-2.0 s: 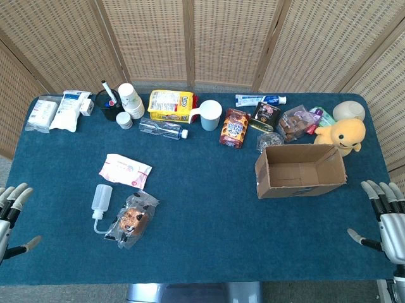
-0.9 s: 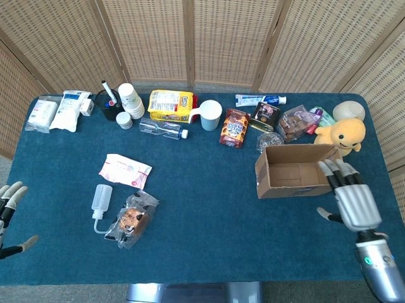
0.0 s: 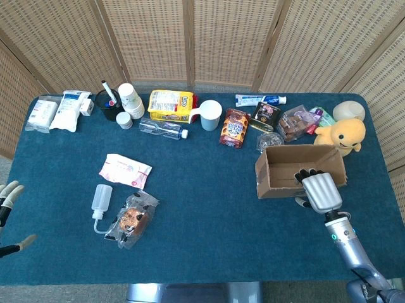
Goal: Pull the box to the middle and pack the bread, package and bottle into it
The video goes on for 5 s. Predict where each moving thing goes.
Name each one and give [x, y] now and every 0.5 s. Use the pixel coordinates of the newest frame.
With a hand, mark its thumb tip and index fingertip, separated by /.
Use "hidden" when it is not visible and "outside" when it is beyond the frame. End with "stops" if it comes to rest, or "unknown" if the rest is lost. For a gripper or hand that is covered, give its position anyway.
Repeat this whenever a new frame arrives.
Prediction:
open cardboard box: [300, 171] [295, 173] [253, 179] [215, 184] [184, 187] [180, 177] [180, 169] stops
left robot hand: [36, 235]/[24, 187] [37, 235]/[25, 186] [34, 234]/[21, 185] [32, 232]/[16, 183] [31, 233]/[16, 184] [27, 232]/[11, 182] [27, 232]/[11, 182] [25, 232]/[8, 183] [26, 233]/[9, 183] [34, 233]/[21, 184] [55, 229]/[55, 181]
right robot hand: [296, 198]/[296, 176] [281, 193]/[281, 181] [244, 203]/[237, 191] [204, 208]/[197, 198] [173, 211]/[168, 199] [169, 201]/[161, 186] [166, 195]/[152, 173] [167, 187]/[147, 160] [196, 169]/[187, 135] [281, 174]/[281, 130] [328, 200]/[338, 156]

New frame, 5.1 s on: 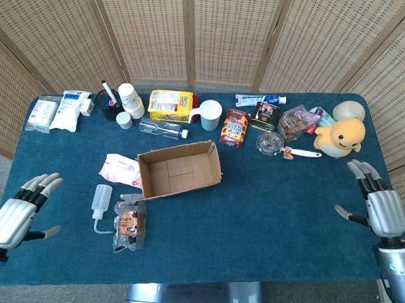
bread in clear wrapper: [130, 223] [130, 223] [130, 223] [130, 223] [131, 222] [130, 222] [124, 219] [111, 196] [124, 175] [156, 169] [188, 180]
left robot hand: [60, 227]/[63, 180] [87, 234]/[106, 191] [103, 236]/[131, 202] [118, 233]/[142, 211] [125, 231]/[146, 213] [130, 233]/[147, 217] [128, 230]/[137, 217] [111, 205]/[117, 188] [119, 185]/[127, 165] [147, 180]/[157, 158] [178, 191]/[187, 168]
right robot hand: [335, 206]/[348, 163] [344, 216]/[360, 173] [349, 214]/[366, 172] [351, 214]/[371, 171] [353, 213]/[375, 170] [354, 212]/[376, 170] [353, 213]/[375, 171] [349, 214]/[370, 171] stops

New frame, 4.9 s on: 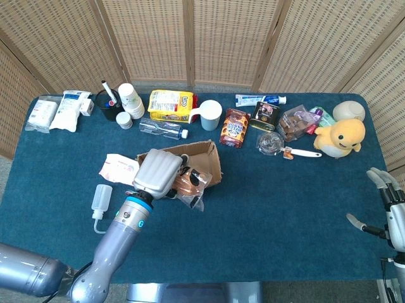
open cardboard box: [180, 170] [180, 170] [181, 179] [182, 167] stops
bread in clear wrapper: [187, 181] [189, 177] [189, 176] [183, 168] stops
pink and white wipes package: [125, 171] [125, 171] [125, 171] [126, 172] [126, 172] [126, 172] [126, 172] [125, 172] [124, 174] [111, 163] [112, 148]
left robot hand: [178, 192]/[187, 169] [180, 189]/[188, 166] [175, 192]/[191, 141] [153, 182]/[166, 132] [115, 189]/[127, 143] [110, 189]/[123, 148] [122, 188]/[134, 150] [126, 186]/[136, 153] [127, 184]/[132, 161] [113, 173]/[116, 147] [113, 161]/[115, 130]
right robot hand: [347, 215]/[367, 171] [347, 215]/[367, 171] [346, 215]/[366, 172] [342, 216]/[360, 173] [338, 219]/[353, 176] [337, 218]/[352, 176] [339, 218]/[356, 175] [340, 217]/[358, 174] [342, 217]/[361, 174] [340, 218]/[357, 175] [337, 219]/[354, 175]

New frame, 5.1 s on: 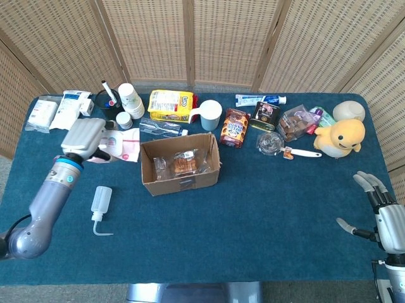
pink and white wipes package: [113, 145] [154, 149] [177, 157] [171, 166] stops
left robot hand: [114, 158]/[116, 127] [154, 162]/[156, 129] [176, 169]/[179, 131] [168, 169]/[178, 123] [138, 169]/[153, 125] [84, 184]/[106, 150] [73, 210]/[102, 190] [89, 211]/[114, 199] [95, 208]/[122, 194] [98, 209]/[121, 199] [96, 211]/[114, 205]

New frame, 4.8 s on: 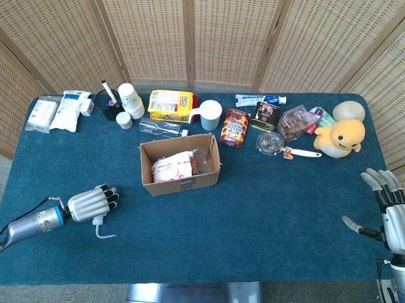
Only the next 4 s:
squeeze bottle with bent nozzle: [100, 209] [99, 209] [92, 187] [110, 162] [148, 155] [171, 159] [169, 163] [162, 165] [162, 165]
left robot hand: [97, 211]/[115, 206] [94, 211]/[113, 205] [85, 192]/[101, 177] [105, 172]/[116, 147] [144, 166]/[152, 138] [161, 172]/[174, 132] [140, 173]/[151, 125] [90, 182]/[92, 135] [49, 199]/[44, 152]

